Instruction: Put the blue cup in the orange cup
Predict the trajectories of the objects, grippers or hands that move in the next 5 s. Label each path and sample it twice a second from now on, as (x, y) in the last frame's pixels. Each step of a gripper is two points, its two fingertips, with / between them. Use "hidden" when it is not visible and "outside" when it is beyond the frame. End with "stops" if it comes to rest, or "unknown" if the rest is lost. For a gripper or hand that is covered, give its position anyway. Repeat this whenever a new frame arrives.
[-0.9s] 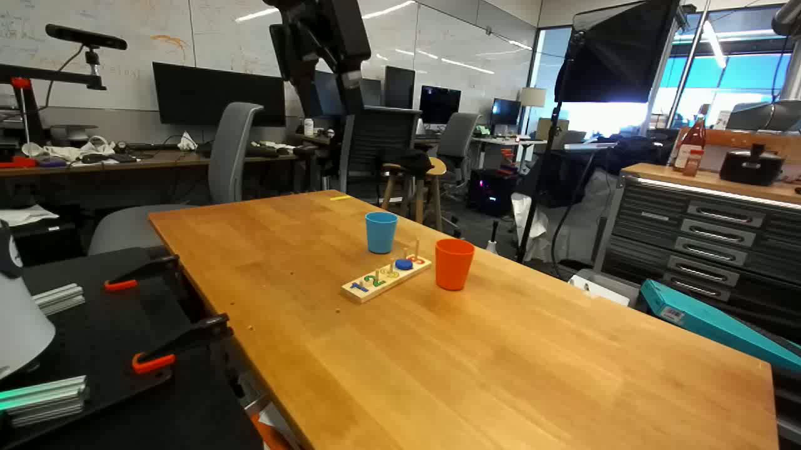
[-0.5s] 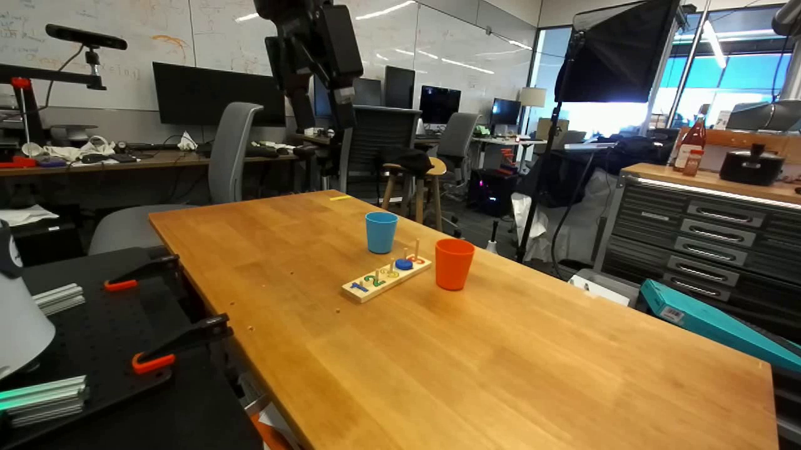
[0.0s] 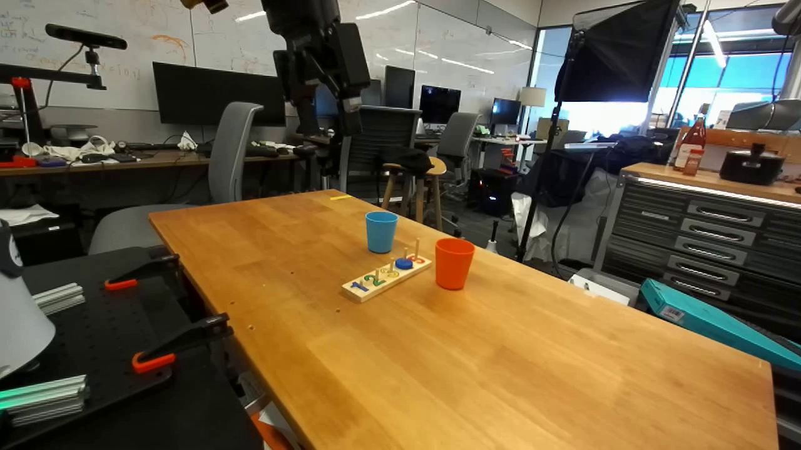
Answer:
blue plastic cup: (380, 233) (380, 233) (380, 233) (382, 231) (389, 226) (386, 226) (386, 226) (386, 226) (387, 225) (409, 209) (446, 209)
gripper: (353, 137)/(314, 139) (335, 187)/(302, 185) (352, 215)/(323, 213) (378, 221)/(353, 218) (388, 219)/(364, 216) (391, 215)/(368, 214) (389, 212)/(366, 211) (380, 229)/(368, 228) (379, 226)/(378, 226) (398, 206)/(397, 206) (445, 212)/(444, 212)

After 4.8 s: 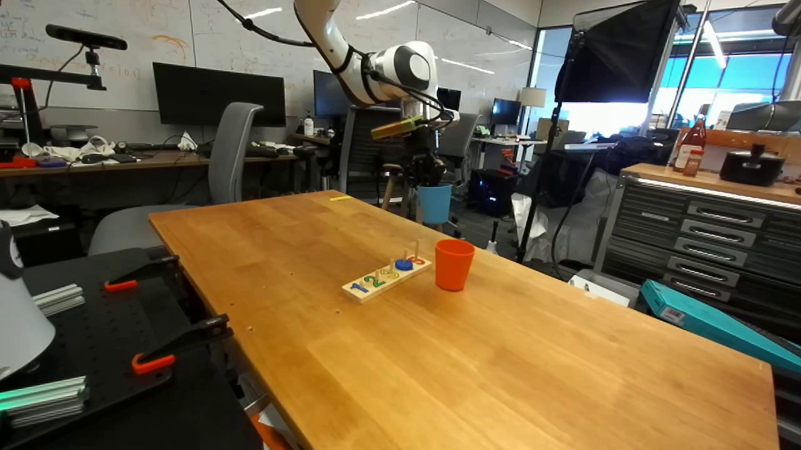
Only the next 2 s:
blue plastic cup: (434, 204) (465, 217) (463, 229) (459, 242) (456, 252)
gripper: (427, 206)/(425, 206) (457, 221)/(456, 221) (446, 236)/(445, 236) (448, 229)/(432, 229) (445, 181)/(415, 179)

